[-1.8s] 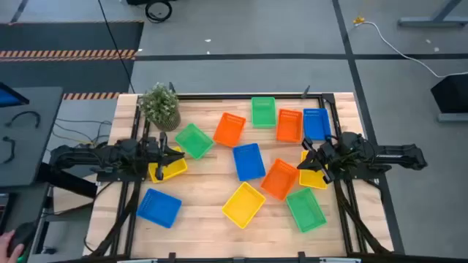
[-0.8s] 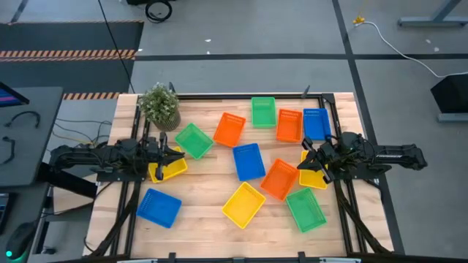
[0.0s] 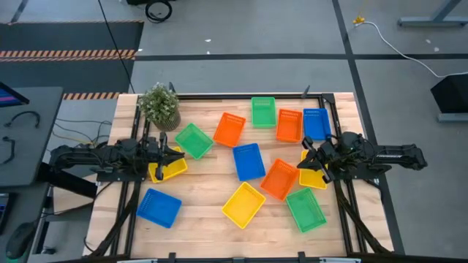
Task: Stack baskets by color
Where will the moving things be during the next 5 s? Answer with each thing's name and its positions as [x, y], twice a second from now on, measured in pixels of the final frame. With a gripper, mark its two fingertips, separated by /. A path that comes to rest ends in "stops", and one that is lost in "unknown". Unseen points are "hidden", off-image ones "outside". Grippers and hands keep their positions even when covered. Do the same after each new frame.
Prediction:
yellow basket: [244, 205] [244, 205] [244, 205] [244, 205] [244, 205] [244, 205] [244, 205] [227, 206] [212, 199] [208, 190] [209, 189]
robot's right gripper: [296, 166]/[296, 166] [311, 145]/[311, 145] [301, 134]/[301, 133] [266, 159]/[266, 158] [252, 209]/[249, 201] [256, 219]/[251, 212] [253, 219]/[251, 216] [231, 221]/[231, 221] [204, 211]/[204, 210] [205, 203]/[205, 202] [203, 206]/[203, 201]

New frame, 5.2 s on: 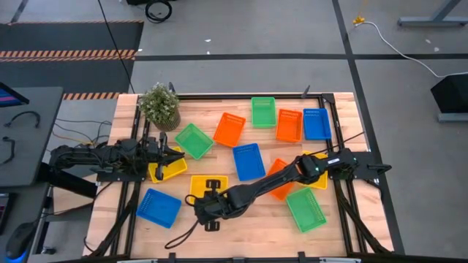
blue basket: [249, 161] [249, 161] [249, 161] [248, 160] [248, 159] [248, 165] [249, 189] [251, 203] [250, 192] stops
orange basket: [279, 179] [279, 179] [279, 179] [279, 179] [279, 179] [279, 179] [279, 179] [280, 175] [281, 168] stops
robot's right gripper: [202, 209]/[202, 200] [231, 183]/[232, 175] [232, 175]/[237, 166] [233, 168]/[239, 160] [237, 169]/[241, 163] [248, 169]/[248, 169] [252, 222]/[252, 222] [254, 214]/[254, 213] [252, 205]/[252, 204] [251, 207]/[251, 206] [250, 208]/[250, 199]

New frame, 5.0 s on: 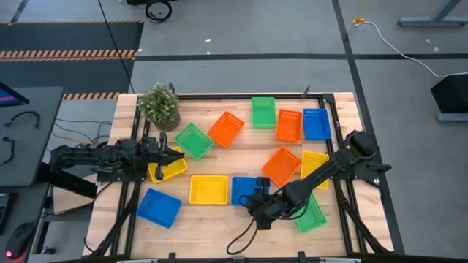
green basket: [306, 210] [306, 210] [306, 210] [302, 208] [296, 200] [293, 189] [291, 184] [291, 188] [290, 192] stops
orange basket: [282, 166] [282, 166] [282, 166] [281, 166] [279, 163] [277, 157] stops
yellow basket: [314, 169] [314, 169] [314, 169] [314, 169] [314, 164] [313, 157] [313, 153] stops
robot's right gripper: [251, 207]/[251, 198] [284, 204]/[286, 195] [291, 215]/[298, 207] [295, 216]/[296, 214] [293, 210]/[293, 209] [293, 193]/[293, 192] [291, 206]/[291, 206] [291, 207]/[291, 205] [290, 209]/[290, 204] [286, 194]/[287, 188] [283, 176]/[285, 171]

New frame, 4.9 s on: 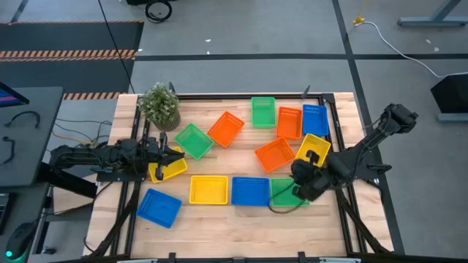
orange basket: [275, 154] [275, 154] [275, 154] [275, 154] [271, 152] [256, 158] [277, 190] [307, 226] [309, 233] [304, 232] [300, 231]
robot's right gripper: [289, 176]/[291, 171] [276, 171]/[276, 166] [284, 169]/[283, 160] [284, 168]/[282, 161] [275, 165]/[275, 164] [258, 169]/[258, 169] [278, 222]/[278, 221] [315, 249]/[315, 248] [317, 244]/[316, 243] [310, 248]/[310, 247] [301, 247]/[301, 245]

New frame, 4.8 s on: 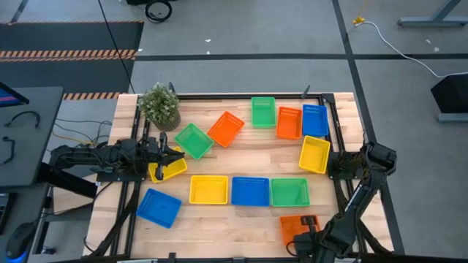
robot's right gripper: [303, 247]/[303, 246] [300, 250]/[299, 244] [292, 255]/[291, 245] [267, 231]/[265, 222] [241, 189]/[241, 182] [249, 136]/[251, 129] [258, 127]/[260, 119] [249, 122]/[253, 116] [241, 137]/[241, 128] [260, 150]/[261, 142] [294, 154]/[300, 149]

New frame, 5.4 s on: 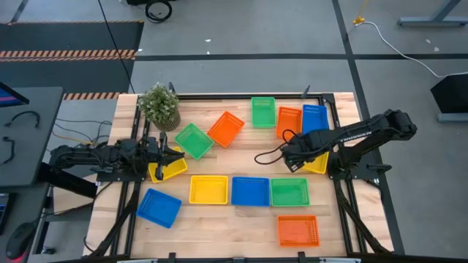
yellow basket: [314, 154] [314, 154] [311, 149] [257, 163] [220, 177] [213, 183] [209, 187] stops
robot's right gripper: [298, 160]/[308, 154] [299, 159]/[307, 155] [303, 157]/[304, 156] [259, 172]/[259, 171] [210, 200]/[210, 199] [214, 198]/[214, 197] [215, 199]/[215, 198] [214, 203]/[214, 197] [227, 195]/[226, 187] [259, 170]/[261, 164] [294, 143]/[294, 138]

